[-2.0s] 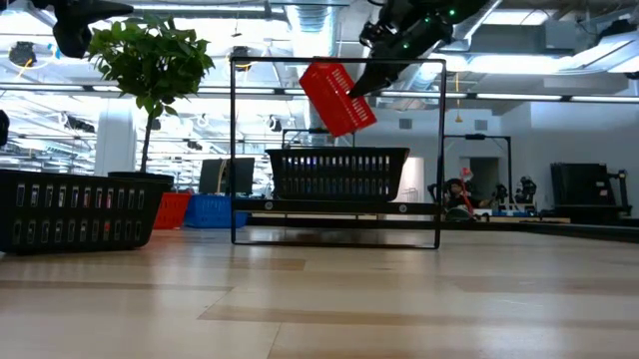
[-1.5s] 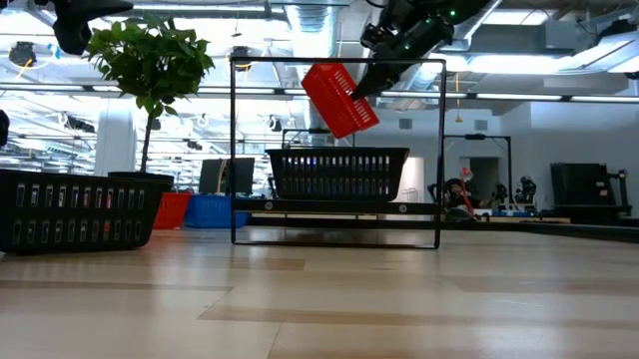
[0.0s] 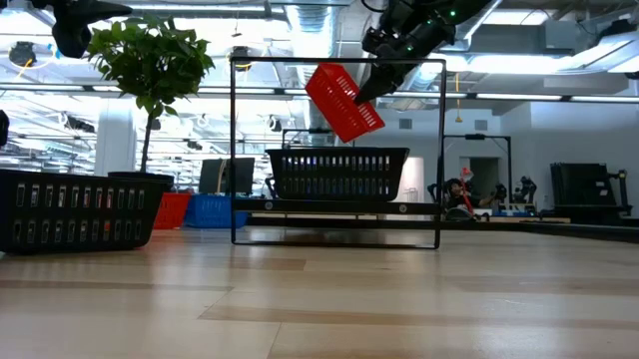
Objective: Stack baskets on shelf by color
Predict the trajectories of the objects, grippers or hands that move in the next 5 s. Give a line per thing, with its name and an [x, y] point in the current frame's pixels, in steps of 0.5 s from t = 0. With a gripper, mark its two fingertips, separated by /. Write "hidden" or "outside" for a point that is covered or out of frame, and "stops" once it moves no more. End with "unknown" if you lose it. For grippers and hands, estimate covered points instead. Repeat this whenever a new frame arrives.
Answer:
red plastic basket: [344, 102] [343, 102] [340, 105] [341, 126] [341, 140] [333, 159] [329, 171] [329, 171] [329, 172] [331, 175] [332, 177]
robot's right gripper: [354, 100]/[354, 100] [354, 99]/[354, 100] [350, 100]/[350, 101] [350, 127]/[350, 128] [351, 131]/[352, 132] [352, 132]/[353, 132] [345, 124]/[348, 126] [331, 122]/[336, 123] [331, 152]/[336, 152] [331, 142]/[335, 143] [348, 82]/[352, 85]

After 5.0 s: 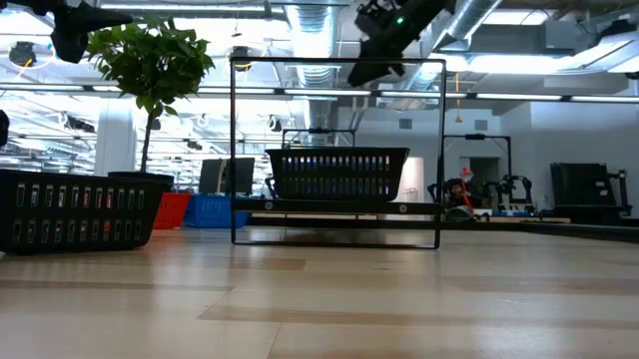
robot's left gripper: [132, 18]/outside [130, 31]/[128, 9] [130, 31]/[127, 8] [127, 22]/outside [124, 29]/[119, 4] [125, 54]/[122, 32] [119, 55]/[115, 31] [120, 60]/[116, 37] [121, 62]/[116, 39] [118, 71]/[115, 49] [117, 83]/[117, 62]
robot's right gripper: [348, 82]/[352, 85] [385, 94]/[388, 98] [418, 74]/[421, 79] [431, 28]/[434, 37] [434, 14]/[436, 24] outside/[399, 4] [268, 3]/[276, 13] outside/[207, 9] outside/[189, 8] [177, 77]/[191, 80] [215, 128]/[225, 128]

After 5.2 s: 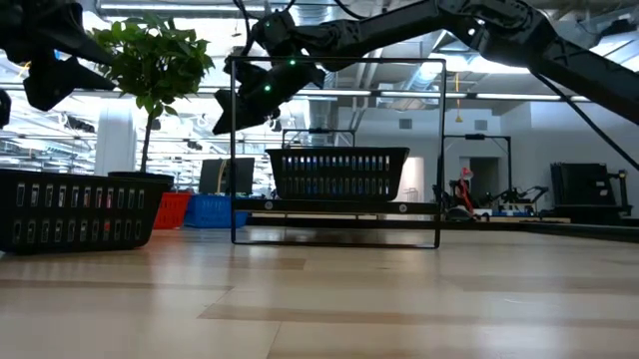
red plastic basket: [159, 210] [159, 210] [159, 210] [159, 210] [159, 210] [157, 210] [153, 210] [146, 210] stops
robot's left gripper: [116, 86]/[117, 66] [116, 87]/[117, 67] [122, 85]/[124, 70] [137, 118]/[137, 118] [198, 142]/[198, 142] [216, 169]/[216, 169] [205, 203]/[205, 203] [209, 216]/[209, 216] [218, 165]/[218, 165] [183, 63]/[185, 50] [163, 20]/outside
robot's right gripper: [216, 131]/[225, 130] [211, 156]/[221, 155] [214, 135]/[224, 135] [255, 37]/[262, 43] outside outside outside outside outside [270, 46]/[277, 55] [197, 132]/[208, 129]

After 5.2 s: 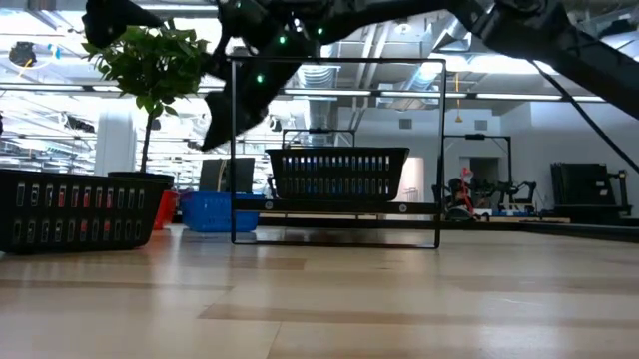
blue plastic basket: [222, 212] [222, 212] [222, 212] [222, 212] [222, 212] [222, 212] [222, 212] [226, 212] [233, 212] [221, 193] [240, 120]
robot's left gripper: [164, 25]/[164, 2] [164, 37]/[165, 16] [163, 38]/[165, 16] stops
robot's right gripper: [204, 149]/[214, 144] [200, 165]/[208, 161] [210, 179]/[216, 175] [214, 187]/[218, 183] [219, 189]/[222, 186] [223, 191]/[225, 188] [226, 194]/[228, 191] [228, 194]/[229, 192] [231, 194]/[231, 194] [220, 159]/[220, 159] [243, 73]/[243, 73]

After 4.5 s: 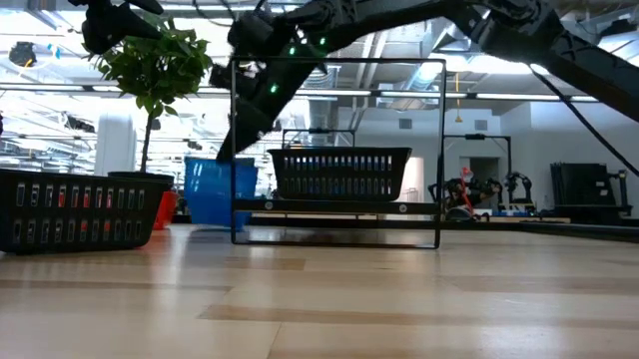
blue plastic basket: [221, 193] [240, 120] [323, 69] [334, 75] [338, 100] [340, 131] [337, 137] [336, 137] [334, 137] [338, 115] [344, 87]
robot's left gripper: [163, 38]/[164, 17] [161, 41]/[162, 21] [161, 42]/[162, 22] [161, 47]/[164, 29] [162, 48]/[166, 31] [162, 50]/[168, 33] stops
robot's right gripper: [220, 159]/[220, 159] [243, 73]/[243, 73] [322, 23]/[322, 23] [345, 24]/[345, 24] [336, 65]/[336, 65] [345, 82]/[344, 80] [341, 24]/[338, 28] [325, 96]/[326, 101] [329, 111]/[328, 119] [326, 104]/[326, 105] [319, 36]/[319, 37]

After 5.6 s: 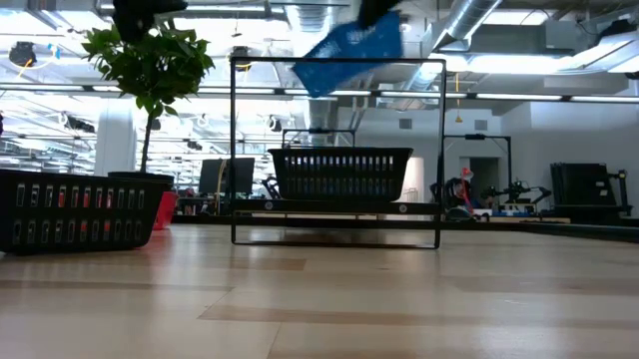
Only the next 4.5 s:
blue plastic basket: [350, 54] [355, 81] [348, 100] [343, 122] [340, 124] [341, 128] [344, 138] [346, 144] stops
robot's left gripper: [188, 7]/outside [197, 26]/[196, 3] [197, 28]/[197, 7] [198, 33]/[199, 14] [198, 34]/[200, 16] [198, 35]/[200, 16] [198, 35]/[200, 16] [197, 35]/[199, 17] [196, 38]/[198, 21] [192, 46]/[194, 29]
robot's right gripper: [360, 32]/[360, 32] [397, 75]/[396, 74] [377, 96]/[377, 96] [388, 115]/[388, 115] [388, 117]/[388, 117] [391, 121]/[386, 120] [391, 121]/[384, 120] [398, 125]/[379, 120] [398, 106]/[387, 106] [401, 130]/[401, 130]

